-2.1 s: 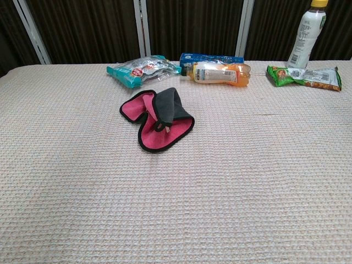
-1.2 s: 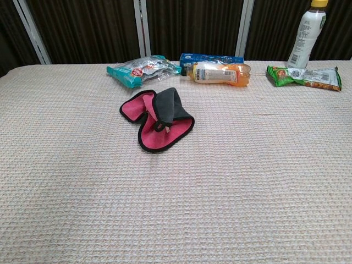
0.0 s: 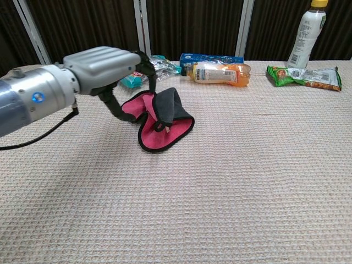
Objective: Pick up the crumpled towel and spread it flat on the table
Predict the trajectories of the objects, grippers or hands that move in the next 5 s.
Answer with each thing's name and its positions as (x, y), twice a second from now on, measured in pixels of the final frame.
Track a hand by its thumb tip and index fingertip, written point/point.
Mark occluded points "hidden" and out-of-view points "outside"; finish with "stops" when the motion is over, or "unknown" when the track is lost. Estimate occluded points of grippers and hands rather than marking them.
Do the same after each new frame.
pink and grey towel: (158, 118) (158, 118) (158, 118) (158, 118) (158, 118) (158, 118) (158, 117) (160, 104) (199, 75) (230, 62) (231, 63)
left robot hand: (134, 119)/(152, 92) (162, 120)/(177, 100) (158, 121)/(173, 100) (149, 125)/(166, 103) (153, 127)/(169, 109) (158, 124)/(169, 110) (163, 114)/(167, 107) (188, 59)/(189, 54) outside outside outside

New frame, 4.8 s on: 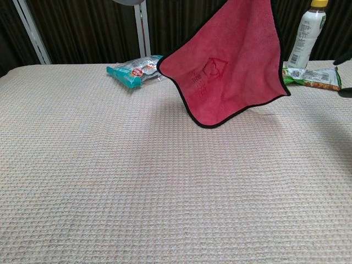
pink and grey towel: (230, 63) (232, 64) (232, 67) (232, 67) (232, 67) (234, 64) (235, 60) (229, 64) (226, 78) (225, 103) (227, 125)
left robot hand: outside outside outside outside outside outside outside outside (184, 29)/(177, 23) (161, 78)/(154, 74) (149, 110)/(139, 107)
right robot hand: (339, 93)/(334, 63) (286, 104)/(287, 85) (272, 107)/(278, 91) (278, 93)/(284, 88) (281, 88)/(286, 83) (296, 50)/(302, 45) (296, 13)/(302, 10) (282, 20)/(288, 16) (281, 53)/(287, 48) (286, 96)/(291, 91) (294, 127)/(299, 121)

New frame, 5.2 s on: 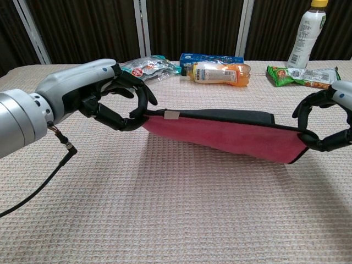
pink and grey towel: (228, 133) (225, 139) (221, 144) (218, 148) (215, 151) (210, 157) (212, 167) (214, 184) stops
left robot hand: (147, 118)/(135, 115) (140, 123)/(125, 120) (129, 132)/(114, 131) (126, 142)/(112, 141) (125, 152)/(110, 151) (128, 180)/(115, 180) (132, 198)/(126, 190) (123, 212)/(141, 178) (111, 196)/(134, 151) (106, 188)/(127, 150) (116, 225)/(136, 195)
right robot hand: (298, 136)/(303, 130) (301, 142)/(305, 137) (300, 153)/(305, 147) (302, 162)/(307, 157) (301, 170)/(306, 165) (303, 188)/(307, 182) (310, 200)/(306, 187) (333, 213)/(305, 163) (351, 211)/(322, 146) outside outside

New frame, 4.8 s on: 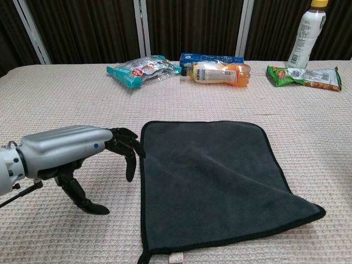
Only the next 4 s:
pink and grey towel: (214, 185) (214, 185) (214, 184) (214, 183) (213, 186) (211, 190) (210, 192) stops
left robot hand: (108, 212)/(129, 180) (127, 246)/(145, 217) (147, 254)/(161, 226) (154, 240)/(160, 226) (148, 241)/(154, 230) (133, 247)/(143, 230) (123, 243)/(158, 190) (101, 211)/(143, 137) (78, 167)/(107, 93)

